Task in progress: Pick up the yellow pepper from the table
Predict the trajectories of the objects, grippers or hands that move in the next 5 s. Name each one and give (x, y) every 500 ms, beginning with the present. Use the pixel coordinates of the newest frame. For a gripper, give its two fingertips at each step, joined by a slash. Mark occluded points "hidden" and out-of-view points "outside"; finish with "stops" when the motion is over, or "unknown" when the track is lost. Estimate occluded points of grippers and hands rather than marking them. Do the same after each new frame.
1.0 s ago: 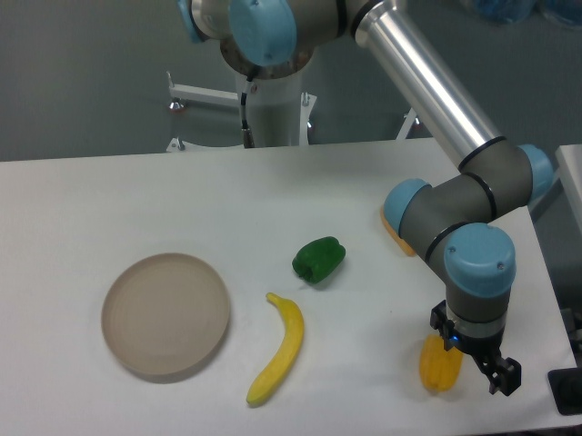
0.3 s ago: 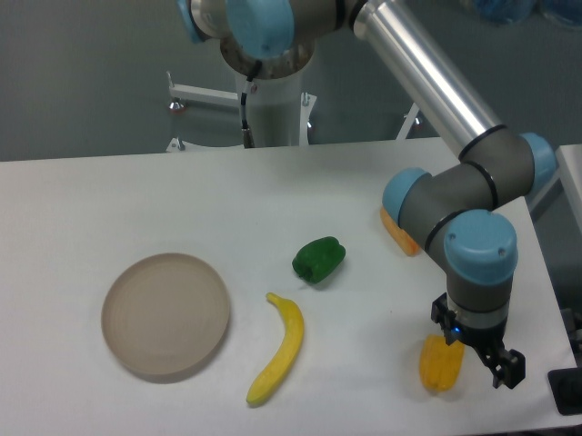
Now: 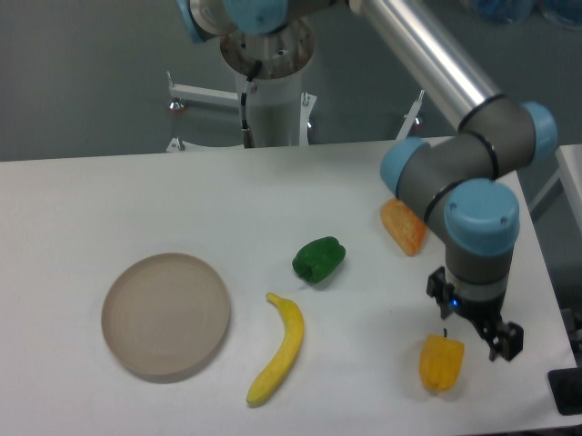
yellow pepper: (441, 362) (441, 362) (441, 362) (441, 362) (441, 362) (441, 362) (441, 364) (448, 342) (434, 302) (419, 283) (417, 283)
gripper: (495, 354)/(450, 315) (493, 291)/(443, 261) (479, 339)/(426, 318) (483, 354)/(431, 333) (472, 355)/(422, 334) (470, 360)/(421, 339) (461, 358)/(428, 344) (469, 347)/(439, 334) (450, 287)/(422, 272) (437, 283)/(411, 266) (437, 283)/(410, 267)

